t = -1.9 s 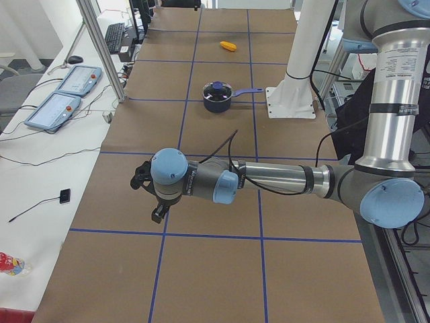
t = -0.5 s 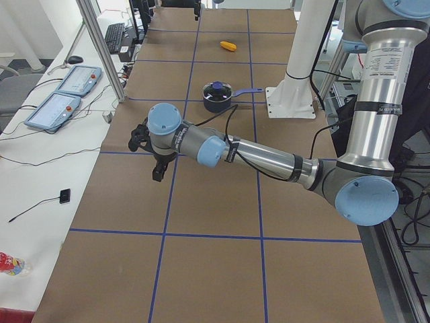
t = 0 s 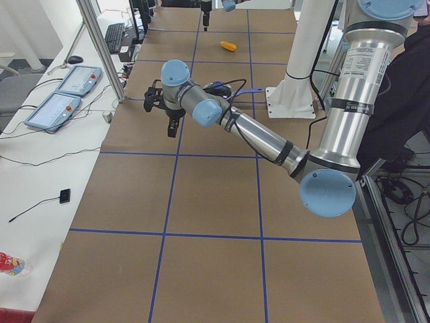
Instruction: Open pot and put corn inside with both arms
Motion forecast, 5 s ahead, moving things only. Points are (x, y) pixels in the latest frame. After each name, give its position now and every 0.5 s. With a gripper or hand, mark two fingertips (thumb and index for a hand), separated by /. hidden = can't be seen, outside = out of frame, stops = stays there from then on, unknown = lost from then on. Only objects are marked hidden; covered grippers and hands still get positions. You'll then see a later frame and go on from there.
left gripper: (171, 137)/(174, 135) (181, 109)/(183, 107) (191, 90)/(192, 88) (197, 83)/(199, 81) (202, 82)/(203, 80) (207, 81)/(208, 78) (211, 85)/(212, 82) (213, 88)/(214, 85) stops
right gripper: (205, 31)/(206, 29) (212, 30)/(214, 28) (219, 27)/(220, 25) (222, 26)/(223, 24) (224, 27)/(225, 25) (225, 29)/(227, 27) (225, 36)/(226, 34) (224, 43)/(226, 40) stops

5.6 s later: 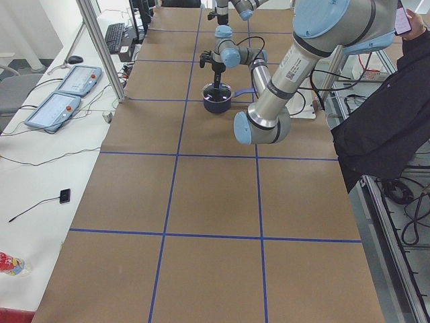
glass lid with blue knob: (218, 90) (213, 91) (208, 94) (196, 117) (195, 149) (194, 178) (198, 188) (199, 191) stops
yellow corn cob: hidden hidden hidden (210, 52) (212, 61) (214, 69) (218, 75) (218, 78) (220, 83) (220, 88) (218, 95)
left gripper: (216, 88)/(217, 85) (211, 88)/(212, 85) (204, 90)/(207, 88) (191, 116)/(196, 112) (189, 148)/(194, 143) (188, 179)/(193, 173) (192, 188)/(198, 182) (193, 192)/(199, 185) (192, 192)/(198, 185) (193, 191)/(199, 185) (194, 188)/(199, 182)
right gripper: (222, 44)/(224, 41) (217, 44)/(218, 41) (211, 45)/(213, 42) (207, 50)/(210, 47) (208, 58)/(211, 55) (210, 66)/(213, 63) (213, 73)/(216, 70) (214, 76)/(217, 73) (215, 81)/(218, 77) (212, 82)/(214, 78) (204, 79)/(207, 76)
person's hand: (407, 11)/(395, 18) (412, 11)/(396, 19) (416, 12)/(398, 20) (415, 13)/(398, 22) (411, 17)/(397, 23) (408, 21)/(397, 24) stops

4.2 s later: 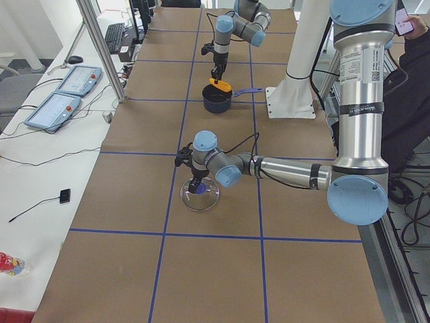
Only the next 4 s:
yellow corn cob: (220, 85) (219, 91) (217, 98) stops
left gripper: (192, 192)/(198, 186) (193, 190)/(199, 184) (195, 187)/(199, 181) (187, 192)/(192, 187) (178, 199)/(183, 194) (170, 206)/(175, 201) (166, 212)/(172, 207) (172, 217)/(177, 212) (176, 220)/(181, 215)
right gripper: (216, 83)/(218, 79) (208, 81)/(211, 77) (201, 78)/(204, 75) (194, 60)/(197, 57) (187, 38)/(189, 36) (183, 24)/(184, 22) outside outside outside

